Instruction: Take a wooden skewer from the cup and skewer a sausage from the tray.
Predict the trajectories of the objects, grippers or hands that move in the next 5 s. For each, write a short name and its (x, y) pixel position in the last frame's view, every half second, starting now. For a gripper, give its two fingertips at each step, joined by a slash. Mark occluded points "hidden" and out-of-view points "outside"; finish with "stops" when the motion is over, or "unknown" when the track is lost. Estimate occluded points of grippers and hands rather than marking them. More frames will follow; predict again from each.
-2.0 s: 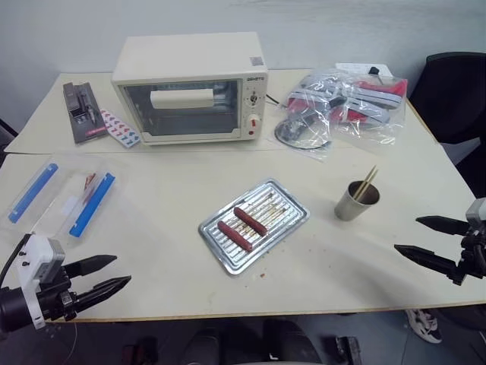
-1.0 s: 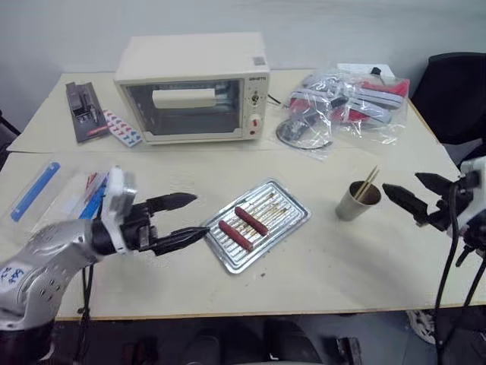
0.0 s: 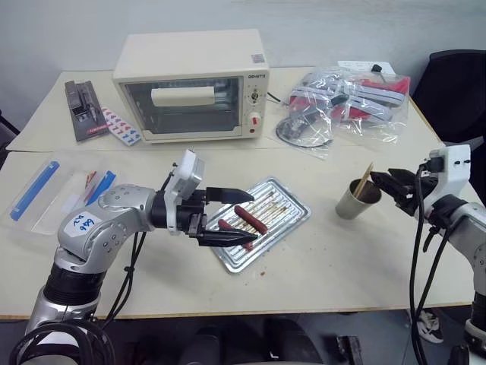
wooden skewer: (360, 186) (359, 186) (363, 184) (380, 171) (398, 159) (308, 148) (284, 145) (278, 145) (277, 142) (272, 136) (239, 146)
left gripper: (254, 198)/(258, 236) (255, 193)/(260, 230) (256, 189)/(260, 226) (256, 186)/(260, 223) (255, 183)/(260, 221) (256, 159)/(273, 192) (266, 149)/(280, 163) (272, 141)/(289, 154) (274, 139)/(283, 146) (268, 137)/(273, 139) (229, 151)/(234, 154)
right gripper: (370, 173)/(388, 169) (366, 173)/(384, 169) (369, 168)/(386, 165) (387, 146)/(398, 144) (405, 125)/(409, 122) (321, 113)/(326, 110) (298, 112)/(303, 109) (294, 113)/(298, 111) (294, 111)/(298, 109) (295, 109)/(301, 106) (285, 134)/(295, 127)

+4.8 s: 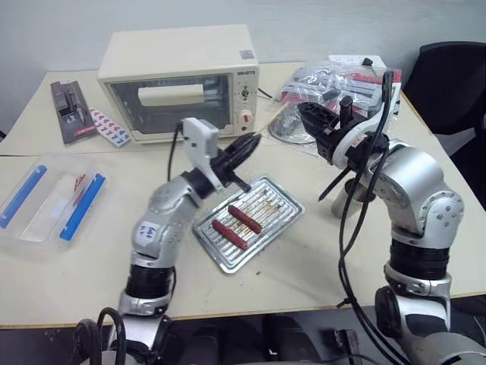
wooden skewer: (264, 128) (201, 174) (176, 188) (175, 179) (177, 173) (180, 175) (184, 177) (188, 178) (188, 179) (189, 180) (191, 186)
red sausage: (245, 219) (250, 219) (250, 219) (248, 217) (247, 217) (251, 214) (250, 215) (249, 216) (253, 213) (260, 208) (275, 205)
left gripper: (256, 133)/(261, 135) (189, 178)/(193, 183) (161, 191)/(165, 196) (161, 182)/(165, 186) (164, 176)/(168, 180) (167, 176)/(171, 182) (170, 178)/(174, 183) (173, 180)/(177, 184) (175, 180)/(178, 185) (176, 180)/(180, 186) (178, 186)/(181, 192)
right gripper: (297, 105)/(306, 103) (266, 177)/(279, 162) (252, 217)/(266, 198) (253, 230)/(261, 217) (252, 226)/(258, 217) (256, 218)/(262, 210) (253, 222)/(260, 212) (251, 226)/(259, 213) (256, 222)/(262, 213) (264, 216)/(269, 207) (283, 213)/(287, 203)

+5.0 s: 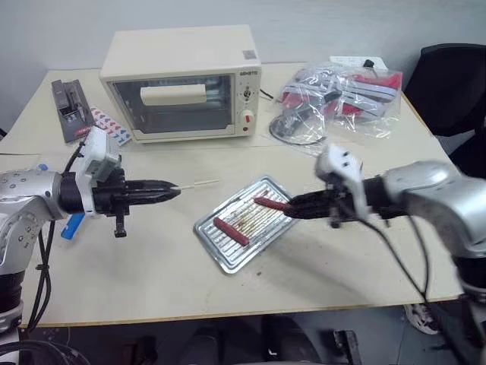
wooden skewer: (191, 186) (227, 207) (229, 213) (233, 211) (237, 208) (236, 207) (237, 208) (239, 210) (244, 209) (223, 211) (154, 205)
red sausage: (275, 205) (291, 218) (294, 216) (293, 214) (292, 215) (292, 216) (290, 216) (287, 216) (283, 216) (263, 210) (182, 196)
left gripper: (178, 186)/(181, 192) (210, 204)/(211, 209) (210, 209)/(211, 215) (214, 207)/(215, 213) (218, 204)/(218, 210) (217, 203)/(217, 209) (217, 204)/(217, 210) (220, 205)/(219, 211) (225, 204)/(224, 210) (205, 208)/(206, 214) (142, 207)/(144, 211)
right gripper: (283, 213)/(287, 203) (302, 226)/(302, 214) (306, 225)/(306, 212) (305, 224)/(305, 210) (304, 225)/(304, 211) (303, 225)/(303, 212) (301, 225)/(302, 211) (298, 227)/(299, 212) (295, 226)/(295, 212) (293, 215)/(290, 179) (282, 205)/(280, 166)

